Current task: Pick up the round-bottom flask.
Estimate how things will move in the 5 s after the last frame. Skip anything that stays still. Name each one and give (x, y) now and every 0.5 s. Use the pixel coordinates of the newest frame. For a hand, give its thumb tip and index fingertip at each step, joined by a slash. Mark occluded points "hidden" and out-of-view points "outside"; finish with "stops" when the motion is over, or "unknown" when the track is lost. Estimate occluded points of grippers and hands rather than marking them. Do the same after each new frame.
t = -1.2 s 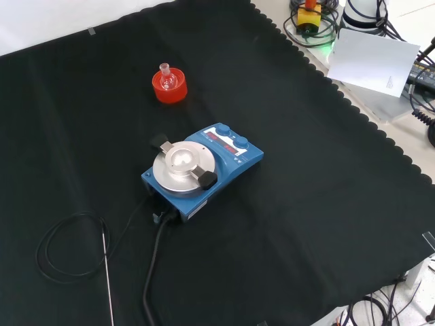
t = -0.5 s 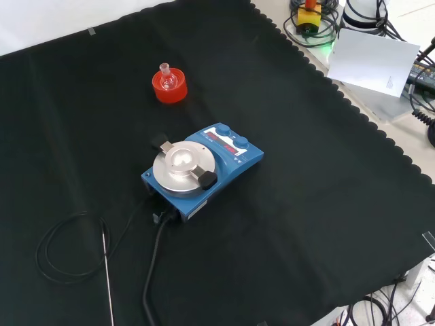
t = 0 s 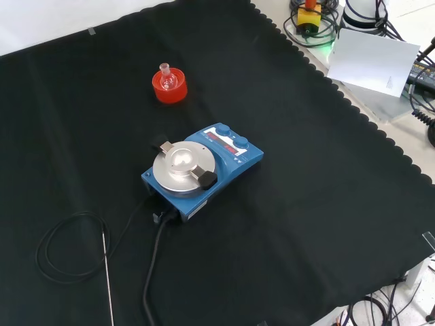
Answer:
white five-fingered robot hand: outside outside outside (181, 38)/(147, 29) (177, 51)/(144, 43) (175, 62)/(143, 55) (178, 67)/(146, 61) (181, 71)/(148, 64) (180, 73)/(149, 66) (178, 74)/(152, 67) (175, 73)/(153, 68)

